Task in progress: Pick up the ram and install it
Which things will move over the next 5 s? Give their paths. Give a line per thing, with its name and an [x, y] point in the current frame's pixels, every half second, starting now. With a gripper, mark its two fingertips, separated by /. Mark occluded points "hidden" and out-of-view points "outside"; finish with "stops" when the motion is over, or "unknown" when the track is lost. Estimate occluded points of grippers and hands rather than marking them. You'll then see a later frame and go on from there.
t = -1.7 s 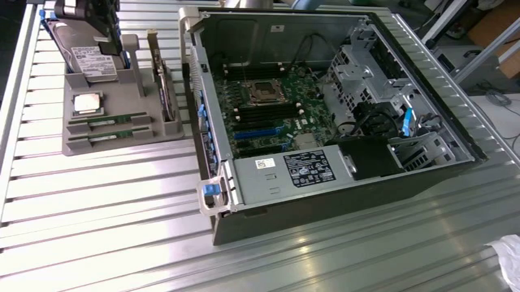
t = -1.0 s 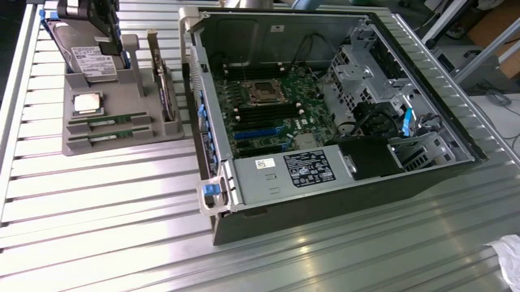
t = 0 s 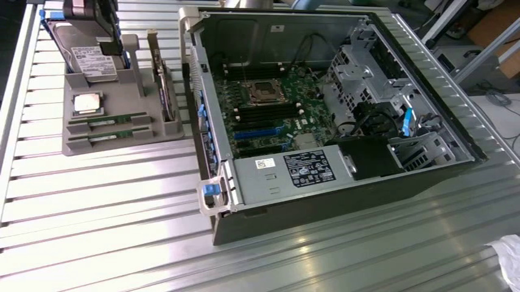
black robot gripper: [111, 55]/[112, 52] [112, 54]/[112, 51] [112, 53]/[112, 50] [112, 53]/[112, 49] [112, 56]/[112, 53] [112, 58]/[112, 55] [112, 59]/[112, 56] [112, 61]/[112, 58] [113, 63]/[113, 60] [115, 67]/[115, 64] [116, 71]/[116, 68]

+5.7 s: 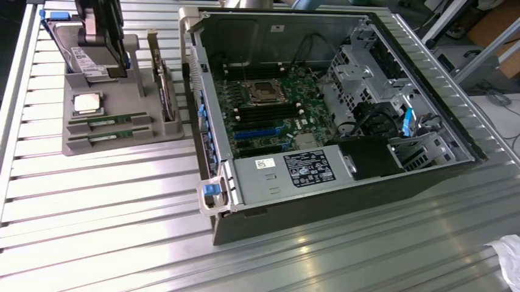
black robot gripper: [119, 77]/[119, 74] [120, 82]/[120, 78] [121, 84]/[121, 81] [121, 84]/[121, 81] [121, 86]/[121, 82] [121, 87]/[121, 84] [122, 88]/[122, 85] [122, 90]/[122, 87] [123, 92]/[123, 88] stops

